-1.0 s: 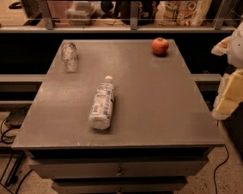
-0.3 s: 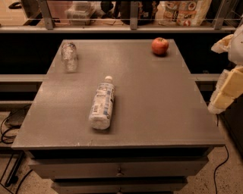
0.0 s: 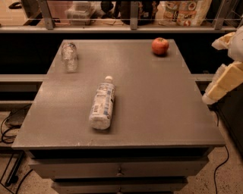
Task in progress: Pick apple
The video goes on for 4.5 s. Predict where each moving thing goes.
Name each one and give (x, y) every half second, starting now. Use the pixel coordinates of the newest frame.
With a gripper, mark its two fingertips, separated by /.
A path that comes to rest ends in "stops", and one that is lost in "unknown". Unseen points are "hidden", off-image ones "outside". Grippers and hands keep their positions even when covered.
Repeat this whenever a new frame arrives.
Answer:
red apple: (160, 46) (160, 46) (160, 46) (160, 46) (160, 46) (160, 46) (160, 46) (160, 46) (160, 46) (157, 43)
robot gripper: (205, 101)/(212, 45) (193, 84)/(208, 35) (186, 75)/(206, 29) (172, 70)/(194, 31) (158, 65)/(183, 33) (150, 60)/(177, 36) (147, 58)/(172, 38) (144, 56)/(168, 39) (144, 53)/(166, 39) (146, 46)/(158, 37)

